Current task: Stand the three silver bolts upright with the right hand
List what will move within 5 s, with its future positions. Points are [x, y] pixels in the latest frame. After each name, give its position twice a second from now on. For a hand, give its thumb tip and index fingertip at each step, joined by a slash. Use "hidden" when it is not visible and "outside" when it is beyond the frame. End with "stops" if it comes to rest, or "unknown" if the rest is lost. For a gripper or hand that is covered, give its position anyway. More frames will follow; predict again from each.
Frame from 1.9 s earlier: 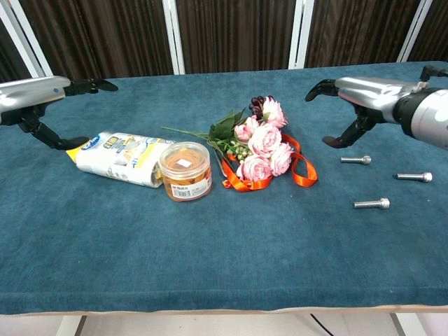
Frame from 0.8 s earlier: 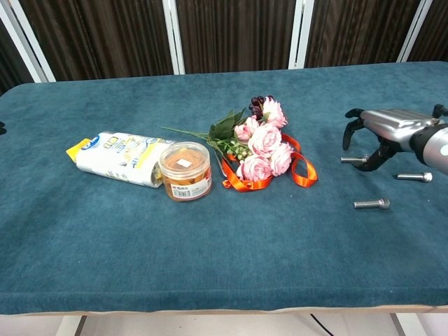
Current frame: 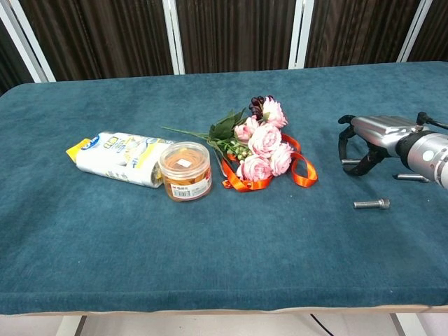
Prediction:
silver bolt: [357, 162] [357, 162] [356, 155] [358, 153] [364, 153] stops
right robot hand: [344, 167]/[343, 160] [346, 165]/[345, 158] [346, 153]/[346, 147] [351, 148]/[353, 143] [361, 147]/[362, 142] [374, 147]/[372, 141] [412, 158]/[406, 148] [409, 172]/[404, 163] [401, 179]/[398, 173] [398, 180]/[396, 175] [398, 174]/[397, 170]

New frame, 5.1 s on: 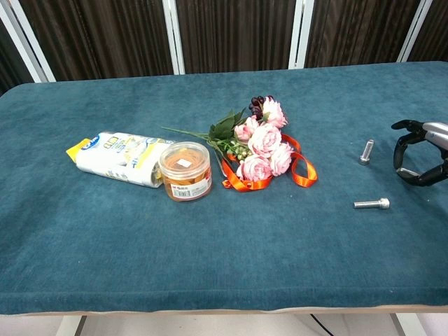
silver bolt: [413, 175] [419, 174] [424, 173] stops
silver bolt: [372, 204] [372, 204] [372, 204] [372, 204] [372, 204] [372, 204] [372, 204] [373, 204] [372, 205] [377, 199] [387, 195]
right robot hand: [398, 173]/[398, 168] [415, 166]/[414, 161] [425, 163]/[421, 156] [423, 162]/[411, 149] [382, 190]/[369, 174] [357, 206]/[347, 192] [355, 211]/[349, 201] [356, 211]/[352, 204] [355, 211]/[352, 204] [367, 198]/[364, 192] [385, 192]/[381, 185]

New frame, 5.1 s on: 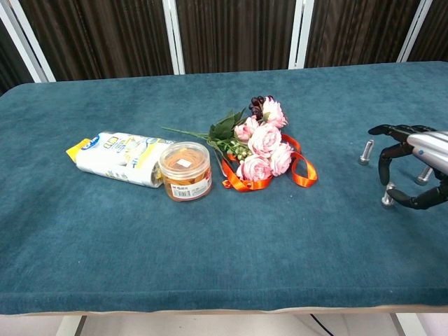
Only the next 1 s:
right robot hand: [389, 191]/[385, 184] [397, 188]/[387, 174] outside

